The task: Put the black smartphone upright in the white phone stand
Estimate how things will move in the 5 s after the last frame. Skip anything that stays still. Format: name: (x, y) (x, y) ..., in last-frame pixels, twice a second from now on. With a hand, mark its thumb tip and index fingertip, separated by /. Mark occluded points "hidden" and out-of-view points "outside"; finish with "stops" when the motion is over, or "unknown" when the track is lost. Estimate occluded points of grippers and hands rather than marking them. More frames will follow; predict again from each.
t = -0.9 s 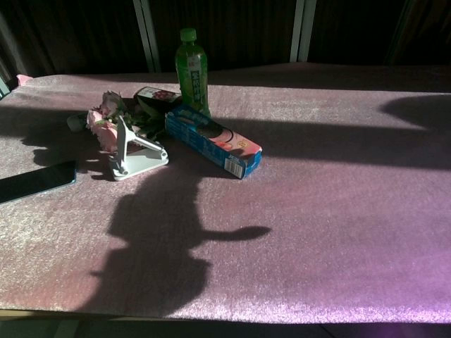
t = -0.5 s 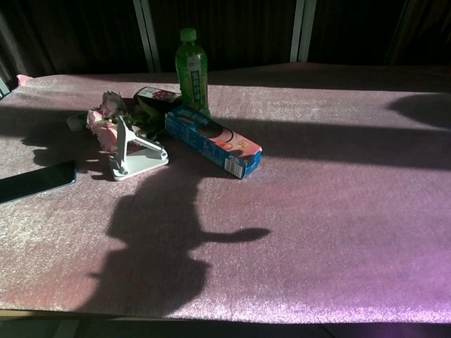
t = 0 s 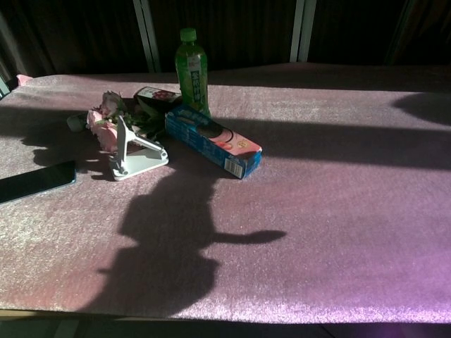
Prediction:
black smartphone: (32, 183) (32, 183) (32, 183) (32, 183) (32, 182) (32, 182) (32, 185) (23, 166) (20, 136) (66, 112) (104, 103)
black five-fingered robot hand: outside (28, 196)/(48, 145) (32, 199)/(46, 151) (35, 198)/(32, 170) (34, 198)/(30, 170) (33, 198)/(30, 172) (30, 201)/(23, 178) (15, 186)/(17, 158) (19, 154)/(25, 125) (72, 124)/(67, 103) (112, 110)/(99, 96)

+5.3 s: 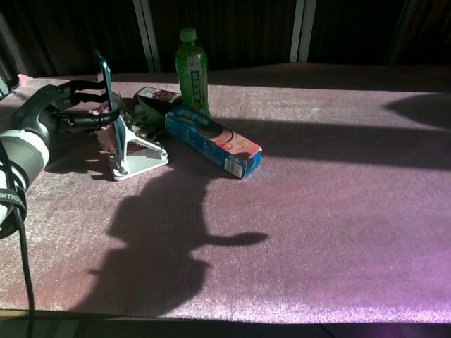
black smartphone: (111, 106) (113, 115) (113, 120) (115, 126) (119, 128) stops
black five-fingered robot hand: (118, 111)/(104, 99) (122, 122)/(109, 107) (121, 128)/(109, 112) (122, 134)/(110, 117) (126, 137)/(117, 120) (128, 137)/(119, 120) (128, 135)/(119, 119) (127, 134)/(107, 111) (105, 131)/(85, 90) (76, 127)/(67, 69) outside

